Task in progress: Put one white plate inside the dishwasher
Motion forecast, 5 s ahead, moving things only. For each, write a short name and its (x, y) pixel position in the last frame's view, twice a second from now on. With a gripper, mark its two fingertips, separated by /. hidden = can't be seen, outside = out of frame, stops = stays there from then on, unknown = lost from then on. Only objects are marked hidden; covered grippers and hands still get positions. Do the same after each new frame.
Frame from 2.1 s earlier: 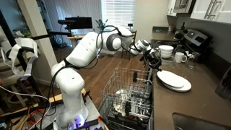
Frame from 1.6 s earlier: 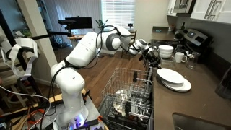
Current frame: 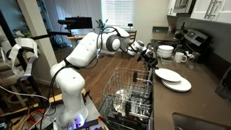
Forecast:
small white plate: (168, 75) (168, 75) (168, 75) (167, 74) (166, 73) (166, 73) (166, 73) (166, 73) (165, 73) (163, 73) (162, 72)
gripper: (158, 69)/(158, 70) (158, 69)/(158, 70) (158, 69)/(158, 69) (157, 68)/(157, 68) (156, 68)/(156, 68) (156, 68)/(156, 69) (156, 68)/(156, 69) (156, 68)/(156, 69) (155, 68)/(155, 69) (154, 68)/(154, 69) (153, 68)/(153, 68)

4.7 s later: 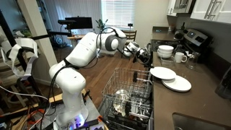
small white plate: (163, 73) (161, 72) (159, 71) (158, 71) (155, 72) (154, 72) (152, 72) (149, 70) (149, 70) (146, 71) (144, 71)
gripper: (154, 68)/(154, 68) (152, 68)/(152, 68) (150, 66)/(150, 67) (149, 67)/(149, 67) (146, 68)/(146, 68) (146, 68)/(145, 69) (144, 68)/(143, 68) (141, 68)/(141, 68) (141, 68)/(141, 68) (138, 68)/(138, 68) (136, 69)/(136, 69)

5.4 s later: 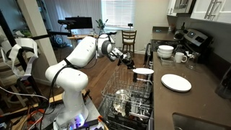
small white plate: (143, 71) (142, 72) (142, 74) (141, 74) (139, 77) (136, 80) (134, 80) (131, 81) (130, 80) (129, 79) (127, 78)
gripper: (136, 69)/(136, 69) (134, 70)/(134, 70) (134, 70)/(134, 70) (134, 70)/(134, 71) (133, 72)/(133, 73) (130, 75)/(130, 75) (128, 75)/(128, 76) (125, 76)/(125, 76) (125, 76)/(125, 76) (123, 74)/(123, 74) (122, 73)/(122, 73)

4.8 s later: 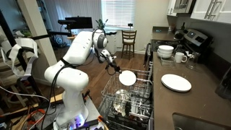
small white plate: (128, 78) (127, 79) (124, 79) (122, 76) (122, 76) (121, 76) (120, 76) (119, 75) (117, 75) stops
gripper: (122, 73)/(122, 73) (121, 74)/(121, 74) (119, 74)/(119, 74) (117, 71)/(117, 71) (115, 70)/(115, 71) (115, 70)/(115, 71) (115, 71)/(115, 71) (113, 70)/(113, 70) (111, 69)/(111, 69) stops

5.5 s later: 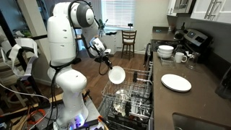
small white plate: (117, 75) (116, 76) (115, 77) (113, 78) (111, 77) (110, 78) (109, 79) (108, 80) (109, 80) stops
gripper: (112, 69)/(112, 69) (111, 70)/(110, 70) (110, 71)/(110, 71) (110, 71)/(109, 71) (107, 70)/(107, 69) (105, 71)/(105, 70) (105, 72)/(104, 72) (105, 72)/(104, 72) (106, 72)/(106, 72) (107, 71)/(107, 70) (108, 71)/(108, 70)

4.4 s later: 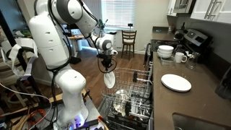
small white plate: (109, 79) (110, 79) (111, 79) (111, 79) (112, 79) (112, 78) (111, 80) (112, 82) (113, 82) (113, 83) (113, 84)
gripper: (107, 71)/(107, 71) (108, 71)/(108, 70) (108, 71)/(108, 71) (111, 70)/(110, 70) (112, 69)/(112, 69) (111, 71)/(111, 71) (110, 75)/(110, 74) (111, 75)/(111, 75) (112, 75)/(112, 75) (113, 77)/(112, 76) (113, 78)/(113, 77)

